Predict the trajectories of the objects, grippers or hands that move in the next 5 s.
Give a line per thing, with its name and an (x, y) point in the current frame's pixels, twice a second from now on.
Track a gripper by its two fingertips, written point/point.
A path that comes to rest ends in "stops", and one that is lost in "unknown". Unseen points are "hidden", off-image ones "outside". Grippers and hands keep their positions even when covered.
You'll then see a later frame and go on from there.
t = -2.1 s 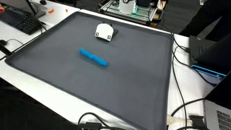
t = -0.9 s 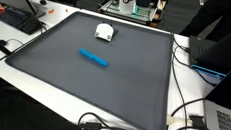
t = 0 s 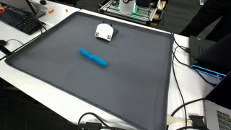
white dough scraper: (104, 32) (104, 32) (104, 32) (104, 32) (104, 32) (104, 32) (104, 32) (104, 32) (103, 31) (102, 31) (102, 25)
gripper: outside (118, 8)/(116, 13) (114, 17)/(111, 22) (110, 21)/(107, 28) (108, 24)/(103, 29) (108, 25)/(103, 31) (107, 27)/(102, 33) (106, 30)/(103, 33) (104, 33)/(104, 33) (103, 32)/(103, 32) (103, 26)/(102, 26)

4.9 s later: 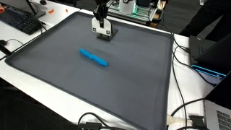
white dough scraper: (101, 26) (104, 17) (104, 19) (107, 27) (107, 28) (107, 37) (102, 46) (99, 52) (98, 56) (98, 59) (98, 60)
gripper: (102, 27)/(102, 27) (105, 18)/(105, 18) (106, 21)/(106, 21) (109, 27)/(109, 27) (109, 27)/(109, 27) (108, 34)/(109, 35) (103, 45)/(104, 45) (100, 50)/(101, 50) (100, 54)/(101, 54) (100, 57)/(100, 57) (99, 58)/(100, 58)

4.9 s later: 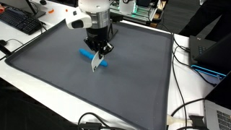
white dough scraper: (98, 60) (98, 61) (98, 62) (99, 62) (100, 63) (104, 62) (107, 61) (103, 57) (99, 56) (94, 55) (94, 56)
tapered blue dough piece: (105, 64) (105, 64) (105, 64) (105, 64) (105, 64) (110, 64) (114, 64) stops
gripper: (99, 58)/(100, 58) (100, 59)/(100, 59) (100, 59)/(101, 59) (100, 59)/(101, 60) (102, 60)/(103, 60) (106, 59)/(107, 60) (110, 58)/(110, 59) (104, 54)/(105, 54) (97, 52)/(98, 52) (95, 53)/(96, 53) (95, 53)/(96, 54)

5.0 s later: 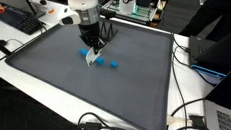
white dough scraper: (94, 56) (95, 57) (96, 57) (98, 57) (100, 58) (101, 58) (98, 56) (90, 52) (86, 50) (88, 52) (89, 53)
cylindrical blue dough piece: (100, 61) (100, 61) (100, 61) (102, 61) (105, 62) stops
gripper: (95, 53)/(96, 54) (96, 54)/(97, 54) (97, 55)/(97, 55) (99, 55)/(100, 56) (102, 56)/(103, 56) (103, 56)/(103, 56) (100, 54)/(100, 54) (91, 49)/(92, 50) (87, 48)/(88, 49) (89, 50)/(89, 50) (90, 51)/(90, 51)

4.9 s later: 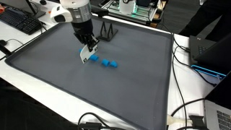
white dough scraper: (89, 53) (89, 54) (90, 54) (92, 54) (94, 55) (92, 53) (85, 49) (81, 47) (83, 48) (84, 49) (85, 50)
cylindrical blue dough piece: (94, 58) (94, 58) (95, 58) (96, 59) (98, 59) stops
gripper: (90, 51)/(90, 51) (91, 52)/(91, 52) (92, 52)/(92, 52) (94, 53)/(94, 53) (96, 53)/(97, 53) (93, 51)/(94, 51) (85, 47)/(86, 47) (82, 45)/(83, 46) (84, 47)/(85, 47) (85, 48)/(86, 48) (86, 49)/(87, 49)

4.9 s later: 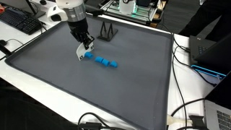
white dough scraper: (85, 50) (86, 51) (88, 51) (91, 48) (94, 37) (99, 29) (103, 28) (105, 28) (105, 28) (104, 29) (103, 30)
cylindrical blue dough piece: (89, 55) (89, 55) (92, 56) (93, 56) stops
gripper: (86, 49)/(87, 49) (87, 49)/(88, 49) (91, 50)/(91, 50) (91, 47)/(91, 47) (93, 37)/(94, 37) (100, 29)/(101, 29) (106, 28)/(106, 28) (106, 28)/(106, 29) (105, 29)/(105, 30) (104, 30)/(104, 30) (103, 31)/(103, 32)

